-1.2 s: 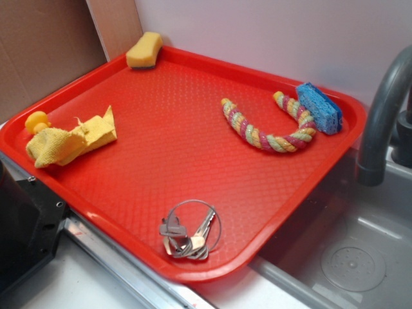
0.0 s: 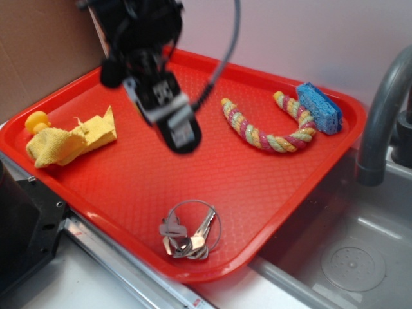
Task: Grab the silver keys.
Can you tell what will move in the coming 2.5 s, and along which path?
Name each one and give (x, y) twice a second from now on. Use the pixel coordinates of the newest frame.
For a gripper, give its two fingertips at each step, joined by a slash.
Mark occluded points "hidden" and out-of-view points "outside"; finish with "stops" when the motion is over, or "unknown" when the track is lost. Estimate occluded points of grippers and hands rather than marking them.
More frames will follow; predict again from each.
silver keys on a wire ring: (189, 232) (189, 232) (189, 232) (185, 231) (139, 172) (53, 55)
robot's right gripper: (176, 132)/(196, 149) (194, 198)/(211, 229) (201, 217)/(213, 249) (208, 230)/(213, 244) (168, 170)/(173, 178) (40, 8)/(52, 12)

